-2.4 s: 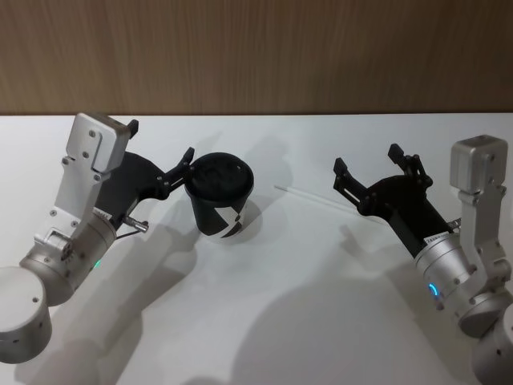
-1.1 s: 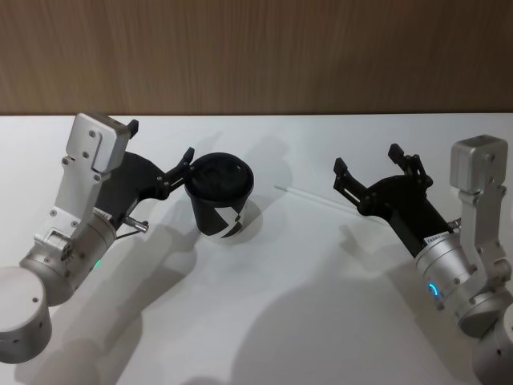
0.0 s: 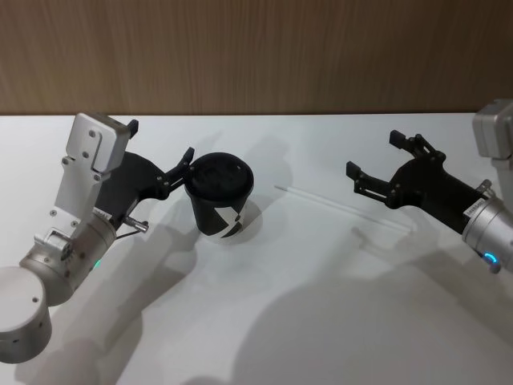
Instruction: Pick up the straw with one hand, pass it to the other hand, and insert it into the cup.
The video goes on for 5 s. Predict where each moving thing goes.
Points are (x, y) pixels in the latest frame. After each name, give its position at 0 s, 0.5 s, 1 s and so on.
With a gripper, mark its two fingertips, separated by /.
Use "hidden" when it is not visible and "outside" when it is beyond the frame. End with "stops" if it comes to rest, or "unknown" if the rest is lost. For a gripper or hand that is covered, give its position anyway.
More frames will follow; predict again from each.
robot's right gripper: (350, 166)/(392, 135) (355, 180)/(391, 148) (357, 192)/(388, 161) (355, 205)/(383, 174) (352, 213)/(379, 182) (349, 213)/(376, 184) (344, 215)/(370, 186) (341, 218)/(366, 188) (341, 219)/(366, 190) (345, 217)/(360, 199) (353, 216)/(356, 212)

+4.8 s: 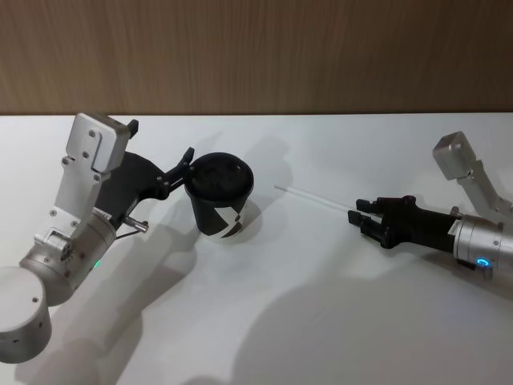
white straw: (343, 208) (346, 208) (350, 185) (354, 123) (339, 85) (310, 82) (281, 79) (257, 76) stops
robot's left gripper: (136, 123)/(189, 151) (136, 123)/(189, 151) (136, 123)/(189, 151) (136, 123)/(189, 151) (136, 123)/(189, 151) (136, 123)/(189, 151) (135, 119)/(189, 146) (132, 100)/(187, 128) (142, 81)/(194, 109) (145, 69)/(189, 91) (166, 85)/(199, 103)
robot's right gripper: (349, 216)/(357, 207) (356, 216)/(357, 214) (361, 191)/(362, 190) (372, 138)/(373, 137) (353, 98)/(354, 97) (304, 85)/(305, 84) (277, 84)/(278, 83) (269, 84)/(270, 83) stops

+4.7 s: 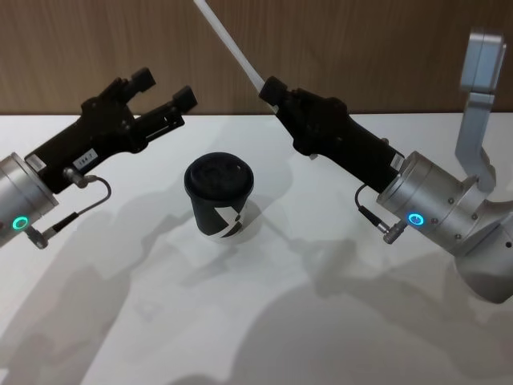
robot's left gripper: (151, 73)/(191, 93) (177, 90)/(205, 108) (191, 91)/(212, 108) (207, 79)/(226, 88) (219, 65)/(237, 70) (225, 49)/(239, 51) (226, 31)/(234, 30) (231, 23)/(234, 18) (237, 16)/(239, 12) (232, 13)/(233, 12) (228, 14)/(228, 14)

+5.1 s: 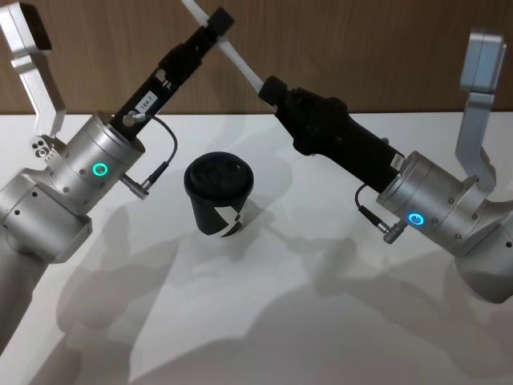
white straw: (248, 72) (245, 70) (229, 71) (215, 73) (207, 75) (202, 78) (198, 80) (199, 84) (203, 89) (214, 96) (228, 107)
robot's left gripper: (226, 13)/(226, 13) (224, 10)/(224, 10) (215, 17)/(216, 17) (205, 29)/(206, 30) (206, 36)/(208, 37) (202, 40)/(204, 41) (200, 42)/(201, 43) (201, 49)/(202, 50) (207, 54)/(208, 55) (217, 61)/(218, 62) (236, 74)/(237, 76)
robot's right gripper: (265, 84)/(266, 83) (253, 86)/(269, 76) (246, 91)/(276, 72) stops

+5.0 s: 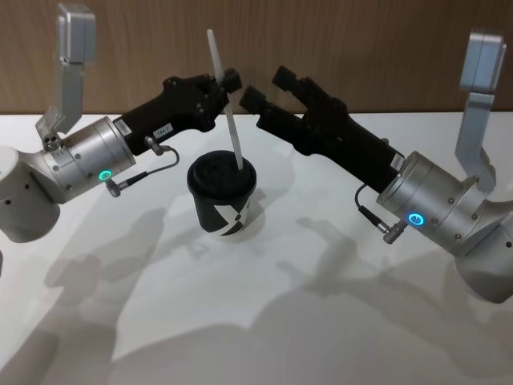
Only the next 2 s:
white straw: (228, 107) (236, 137) (237, 145) stops
robot's left gripper: (236, 74)/(237, 76) (239, 74)/(254, 85) (220, 71)/(251, 94) (192, 87)/(231, 112) (184, 103)/(225, 128)
robot's right gripper: (245, 93)/(278, 71) (245, 93)/(278, 71) (245, 93)/(278, 72) (251, 97)/(287, 72) (270, 117)/(307, 91)

